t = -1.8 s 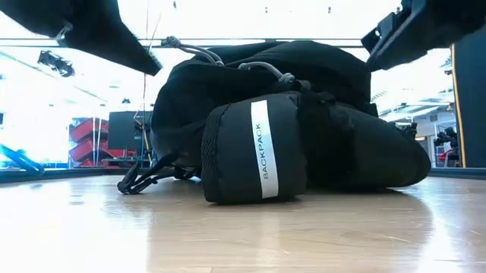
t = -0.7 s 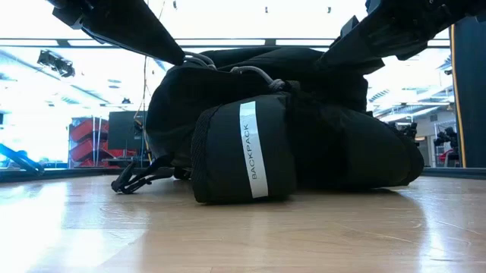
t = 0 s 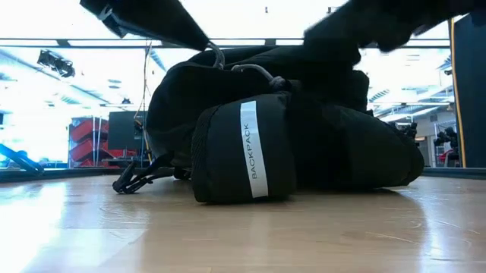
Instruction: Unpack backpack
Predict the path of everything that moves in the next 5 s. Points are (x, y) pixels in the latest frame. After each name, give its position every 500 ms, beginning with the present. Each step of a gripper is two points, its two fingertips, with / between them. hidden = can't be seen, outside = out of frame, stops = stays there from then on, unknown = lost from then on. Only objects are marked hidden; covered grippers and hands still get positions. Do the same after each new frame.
black backpack: (272, 127) (272, 128) (279, 128) (283, 129) (285, 126) (279, 126) (269, 126) (252, 125) (248, 125) (259, 125) (271, 123)
robot's left gripper: (210, 45)/(210, 45) (260, 22)/(260, 22) (295, 29)/(295, 29) (290, 34)/(290, 34) (197, 48)/(197, 48) (129, 81)/(129, 81) (104, 92)/(104, 92) (97, 97)/(97, 97) (102, 96)/(102, 96) (160, 73)/(160, 73) (155, 59)/(155, 59)
robot's right gripper: (304, 43)/(292, 58) (293, 65)/(284, 76) (288, 54)/(280, 69) (287, 85)/(286, 86) (335, 72)/(335, 72) (378, 100)/(378, 100) (399, 120)/(399, 120) (397, 121)/(395, 118) (327, 10)/(315, 15) (243, 65)/(241, 57) (248, 77)/(248, 77)

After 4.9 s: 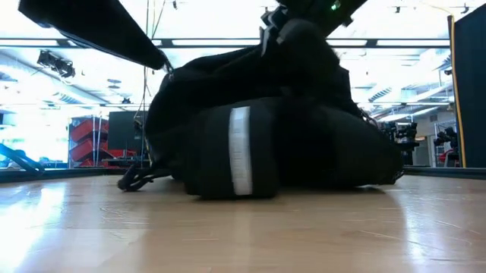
black backpack: (267, 124) (303, 117) (315, 114) (300, 116) (288, 117) (286, 116) (285, 112) (285, 105) (290, 111) (300, 117) (303, 115)
robot's left gripper: (159, 62)/(159, 62) (132, 64)/(132, 64) (99, 121)/(99, 121) (114, 80)/(118, 85) (195, 7)/(204, 5) (238, 88)/(249, 98) (243, 85)/(244, 86) (227, 89)/(227, 89) (203, 125)/(203, 125) (169, 153)/(169, 153) (161, 147)/(161, 147)
robot's right gripper: (241, 84)/(241, 83) (311, 64)/(311, 63) (323, 52)/(323, 52) (304, 65)/(304, 65) (268, 60)/(268, 60) (263, 56)/(263, 56) (260, 54)/(260, 54) (254, 33)/(254, 33) (267, 22)/(267, 22) (287, 25)/(287, 25) (283, 30)/(283, 30)

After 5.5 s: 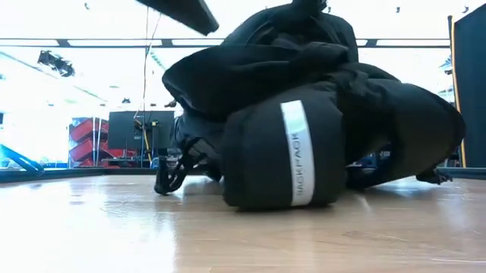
black backpack: (306, 114) (310, 114) (312, 113) (313, 112) (315, 111) (318, 111) (321, 113) (323, 116) (327, 117) (332, 118) (334, 119)
robot's left gripper: (217, 24)/(216, 26) (243, 78)/(245, 85) (253, 113)/(251, 127) (250, 151)/(245, 175) (249, 157)/(249, 182) (256, 148)/(260, 171) (256, 113)/(259, 133) (254, 147)/(258, 167) (248, 138)/(252, 163) (249, 146)/(254, 169) (267, 121)/(280, 134)
robot's right gripper: (276, 29)/(276, 29) (273, 24)/(273, 24) (272, 19)/(272, 19) (272, 11)/(272, 12) outside outside (338, 112)/(335, 111) (345, 126)/(341, 126) (344, 125)/(340, 125) (370, 152)/(367, 152) (380, 185)/(379, 185)

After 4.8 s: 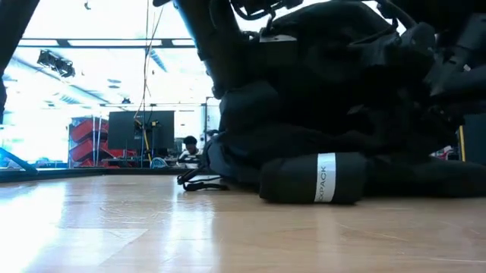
black backpack: (334, 118) (334, 120) (334, 121) (332, 121) (328, 120) (323, 118) (322, 120) (320, 122) (319, 128) (312, 132) (315, 129)
robot's left gripper: (255, 124)/(264, 142) (275, 125)/(288, 137) (253, 146)/(264, 161) (258, 153)/(258, 153) (276, 63)/(276, 63) (274, 10)/(274, 10) (287, 109)/(292, 115) (274, 117)/(283, 129) (260, 151)/(270, 161) (247, 162)/(257, 173) (254, 155)/(254, 155)
robot's right gripper: (378, 184)/(377, 183) (379, 185)/(379, 185) (377, 184)/(377, 184) (374, 183)/(374, 183) (351, 179)/(351, 179) (341, 177)/(341, 177) (340, 176)/(339, 176) (342, 176)/(342, 176) (343, 175)/(342, 175) (341, 174)/(340, 174) (335, 172)/(335, 172)

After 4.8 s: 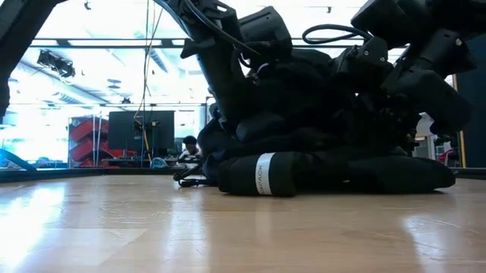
black backpack: (312, 132) (318, 125) (316, 125) (317, 126) (318, 127) (319, 128) (321, 128) (324, 129) (336, 128) (343, 140) (345, 146)
white mesh bag with yellow-green trim: hidden (281, 104) (273, 53) (204, 88) (134, 122) (65, 157) (69, 162) (74, 166) (76, 168) stops
robot's left gripper: (251, 168)/(252, 169) (275, 87)/(275, 87) outside outside outside outside (56, 133)/(57, 143) (185, 65)/(197, 64) (303, 97)/(318, 93) (298, 141)/(313, 136) (308, 129)/(324, 119)
robot's right gripper: (339, 172)/(339, 172) (331, 172)/(331, 172) (327, 170)/(327, 170) (331, 174)/(331, 174) (332, 174)/(332, 174) (333, 174)/(332, 174) (332, 173)/(332, 173) (333, 174)/(333, 174) (348, 178)/(348, 178) (366, 181)/(366, 181) (363, 180)/(363, 180)

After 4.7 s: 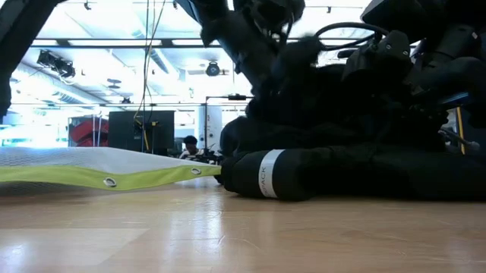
robot's left gripper: (306, 131)/(321, 120) (297, 140)/(315, 133) (282, 151)/(300, 150) (282, 144)/(299, 144) (299, 139)/(319, 132) (305, 163)/(322, 155) (301, 162)/(315, 157) (299, 162)/(312, 158) (302, 163)/(316, 158) (301, 161)/(315, 158) (298, 178)/(312, 175)
robot's right gripper: (365, 181)/(365, 181) (364, 179)/(364, 179) (371, 182)/(371, 182) (374, 183)/(374, 183) (374, 183)/(374, 183) (373, 181)/(373, 181) (376, 183)/(375, 183) (375, 123)/(374, 123) (365, 139)/(363, 139) (378, 167)/(378, 166) (358, 175)/(357, 174)

